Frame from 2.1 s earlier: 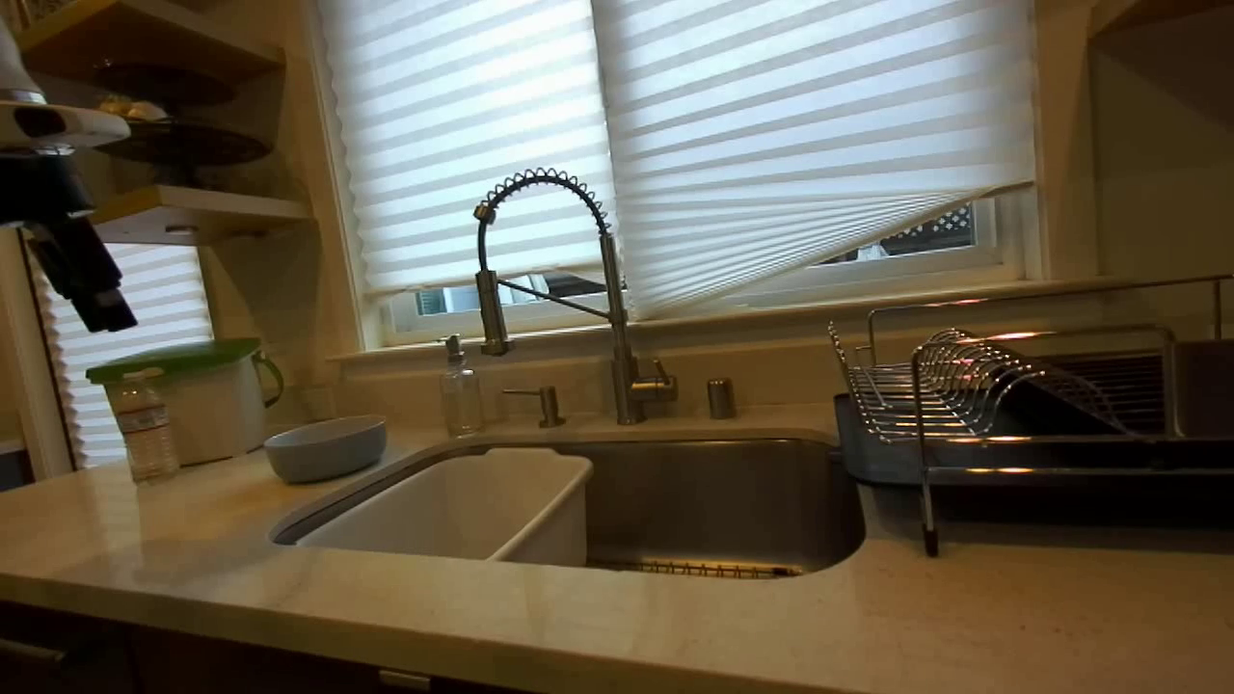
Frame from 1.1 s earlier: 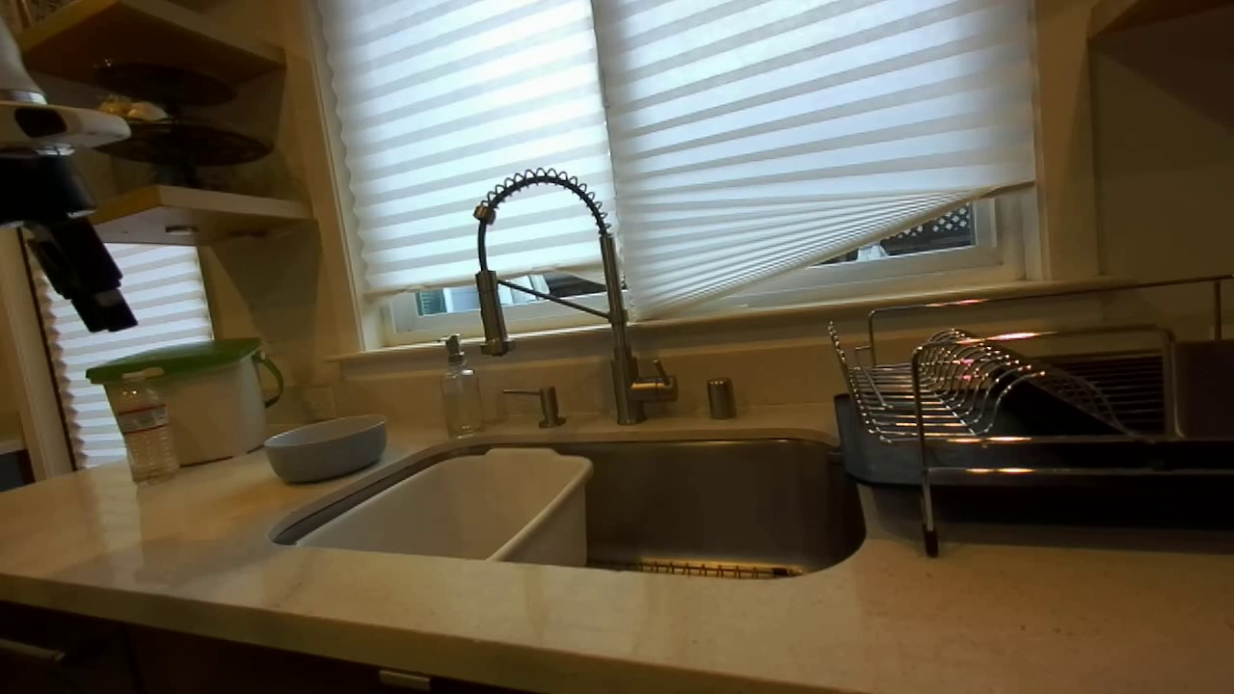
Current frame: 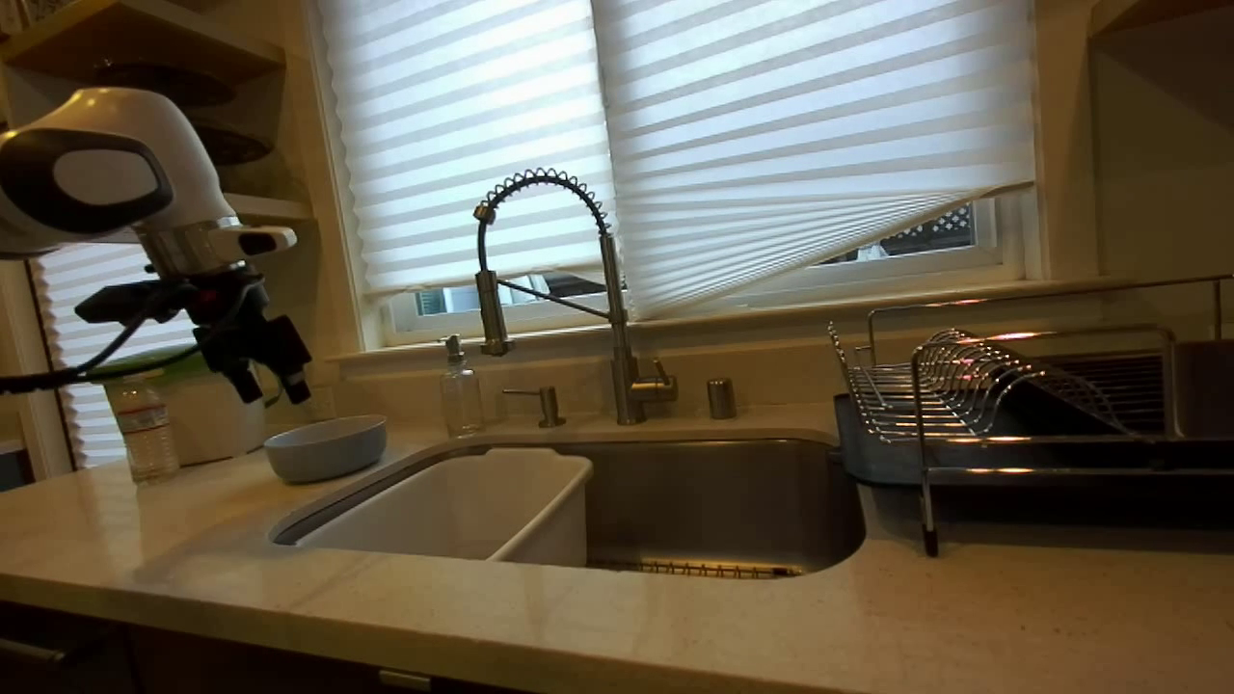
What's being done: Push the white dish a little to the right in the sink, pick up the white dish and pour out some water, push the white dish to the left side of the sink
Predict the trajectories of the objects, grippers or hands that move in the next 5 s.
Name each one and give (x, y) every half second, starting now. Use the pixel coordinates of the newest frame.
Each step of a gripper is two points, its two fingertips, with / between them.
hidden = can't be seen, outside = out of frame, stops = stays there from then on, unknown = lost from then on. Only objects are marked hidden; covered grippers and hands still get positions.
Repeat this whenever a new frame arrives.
white plastic dish tub: (459, 526) (459, 526) (459, 526) (459, 526) (459, 526) (459, 526) (459, 526) (463, 526) (484, 526) (511, 526) (513, 526)
gripper: (303, 401)/(257, 401) (337, 456)/(288, 458) (361, 488)/(314, 488) (360, 492)/(313, 487) (369, 510)/(321, 499) (386, 517)/(339, 505) (393, 520)/(345, 509) (400, 528)/(352, 517) (424, 528)/(374, 519) (449, 531)/(398, 527) (437, 520)/(388, 524)

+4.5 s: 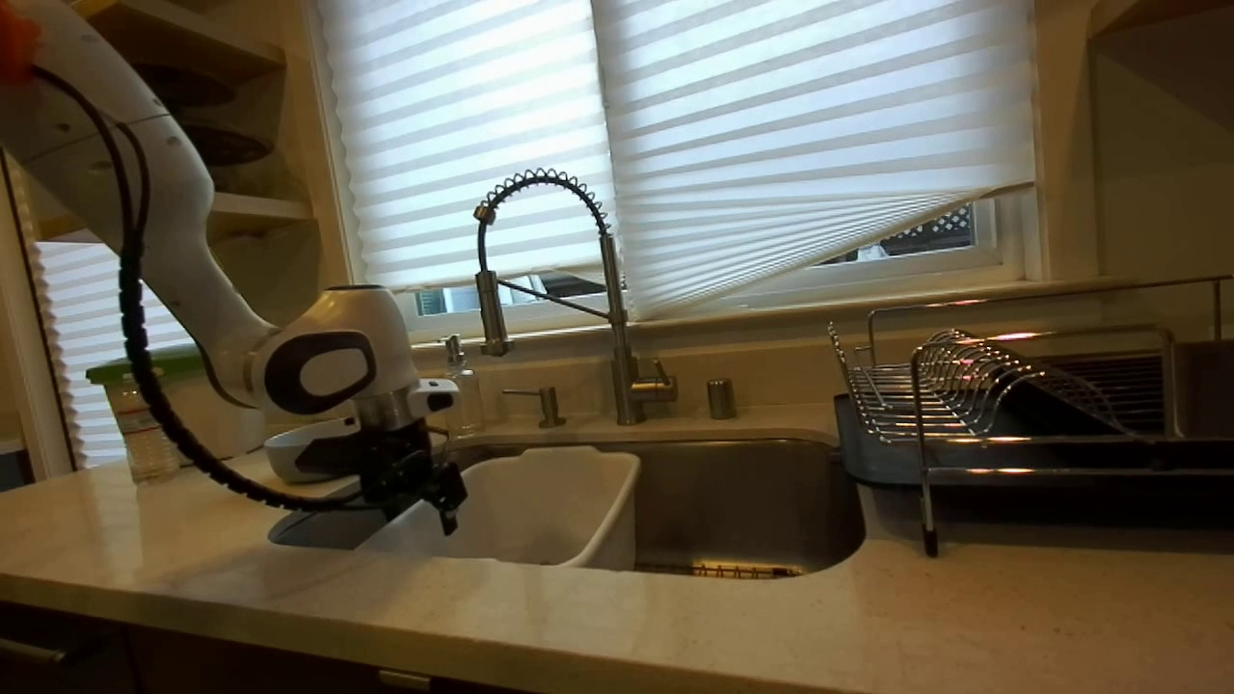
white plastic dish tub: (513, 526) (513, 526) (513, 526) (513, 526) (513, 526) (520, 527) (529, 527) (537, 528) (544, 529) stops
gripper: (449, 530)/(398, 527) (436, 518)/(388, 523) (432, 484)/(391, 503) (409, 485)/(369, 505) (429, 469)/(390, 491) (455, 477)/(418, 501) (477, 491)/(442, 519) (494, 489)/(462, 520) (507, 491)/(476, 524) (500, 488)/(470, 523) (474, 479)/(450, 517)

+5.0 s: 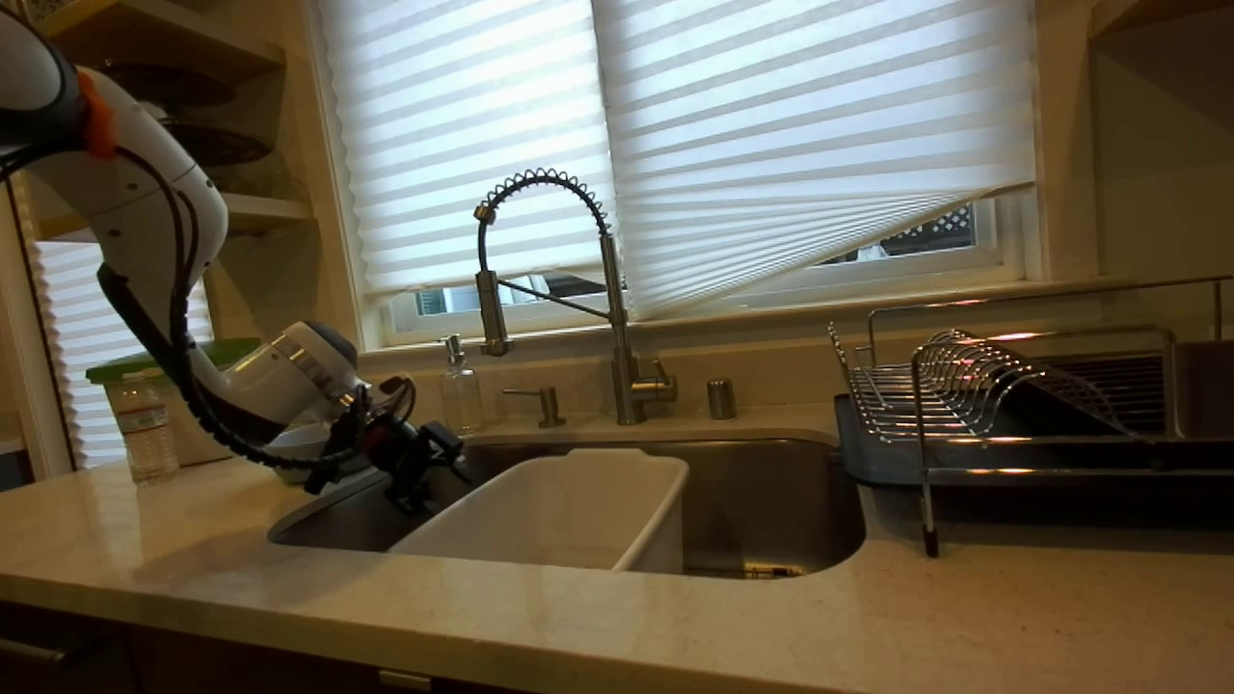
gripper: (474, 479)/(450, 517) (463, 486)/(451, 509) (464, 489)/(447, 522) (468, 502)/(455, 529) (464, 512)/(459, 523) (472, 508)/(467, 518) (484, 502)/(477, 511) (484, 486)/(477, 494) (485, 471)/(478, 479) (481, 457)/(474, 466) (482, 447)/(475, 455)

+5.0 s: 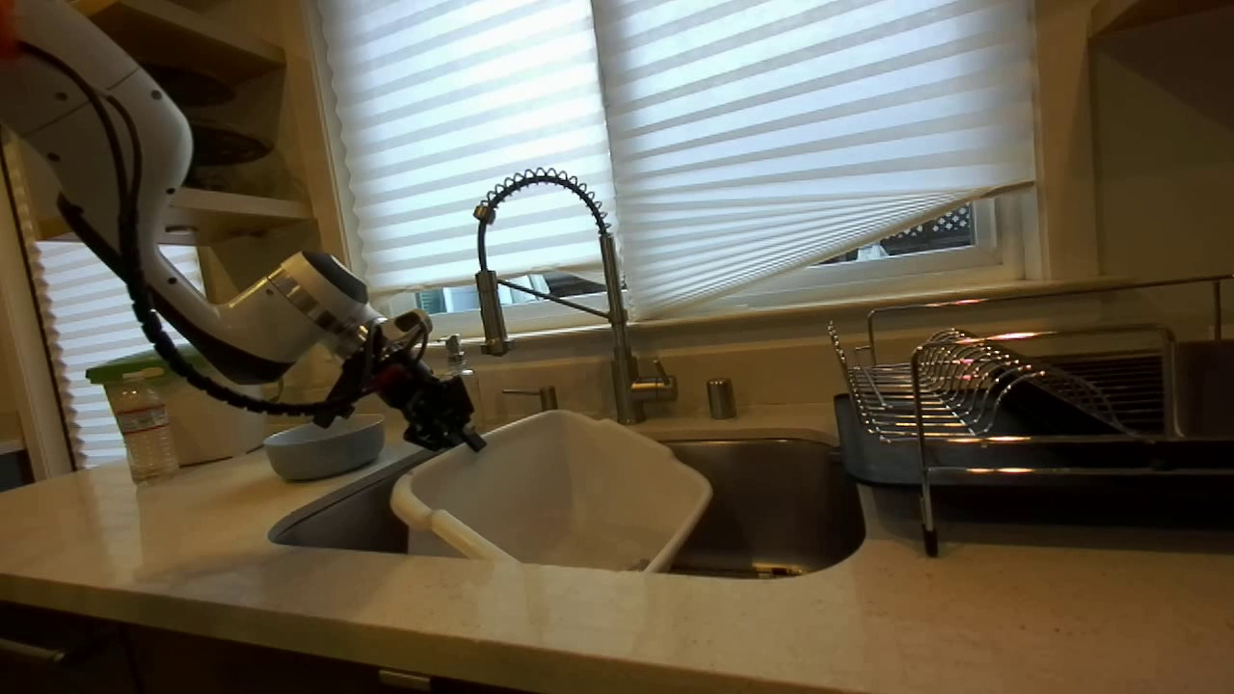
white plastic dish tub: (551, 507) (549, 503) (547, 498) (542, 495) (531, 493) (527, 492) (534, 492) (545, 492) (556, 493) (565, 494) (569, 495)
gripper: (482, 447)/(475, 455) (485, 442)/(477, 451) (493, 430)/(485, 439) (490, 409)/(482, 418) (486, 399)/(478, 408) (492, 399)/(483, 409) (507, 400)/(499, 410) (528, 403)/(519, 413) (553, 406)/(543, 417) (583, 414)/(573, 424) (597, 425)/(586, 435)

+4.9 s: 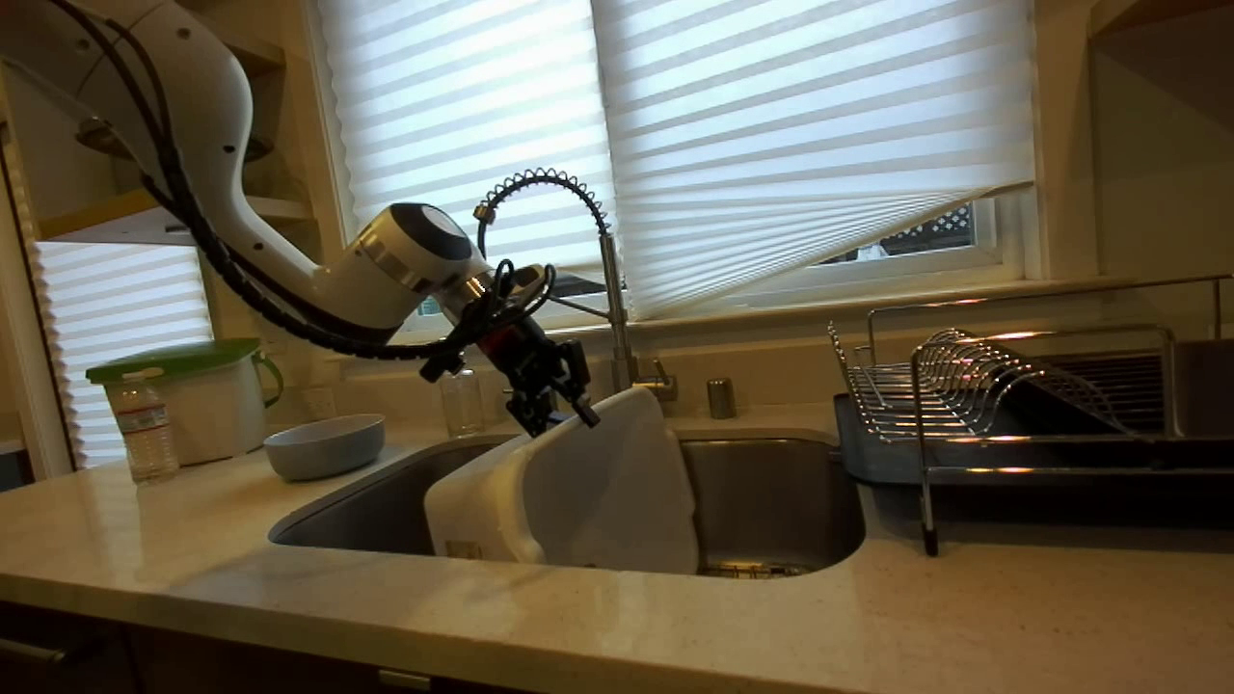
white plastic dish tub: (569, 495) (569, 495) (569, 495) (568, 495) (562, 493) (541, 491) (520, 504) (500, 518) (509, 527) stops
gripper: (596, 424)/(585, 434) (601, 430)/(589, 439) (603, 436)/(591, 443) (603, 438)/(591, 445) (593, 430)/(580, 438) (531, 430)/(519, 438) (457, 464)/(444, 471) (425, 499)/(412, 506) (434, 529)/(411, 539) (450, 492)/(403, 508) (462, 468)/(421, 480)

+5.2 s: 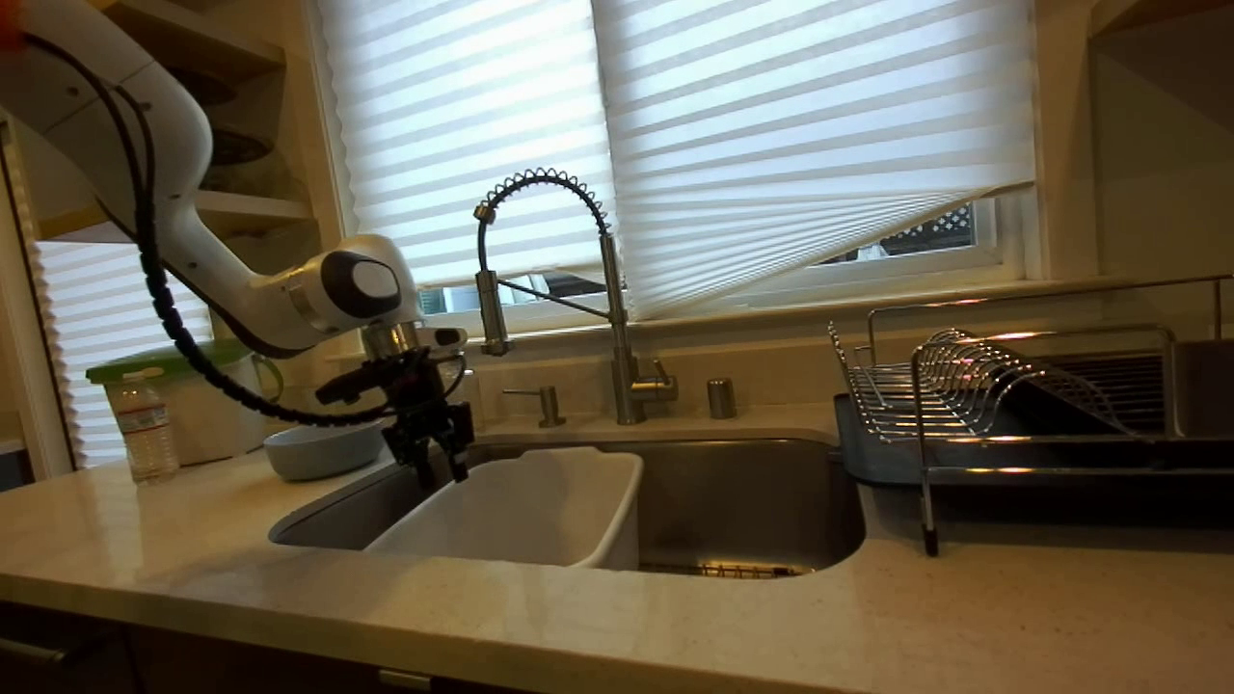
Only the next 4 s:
white plastic dish tub: (515, 528) (514, 528) (505, 528) (488, 527) (474, 526) (460, 526) stops
gripper: (464, 479)/(433, 488) (450, 513)/(448, 514) (433, 526)/(432, 526) (414, 523)/(414, 523) (400, 517)/(399, 516) (384, 510)/(383, 510) (374, 503)/(374, 502) (408, 448)/(399, 448) (423, 354)/(381, 367)

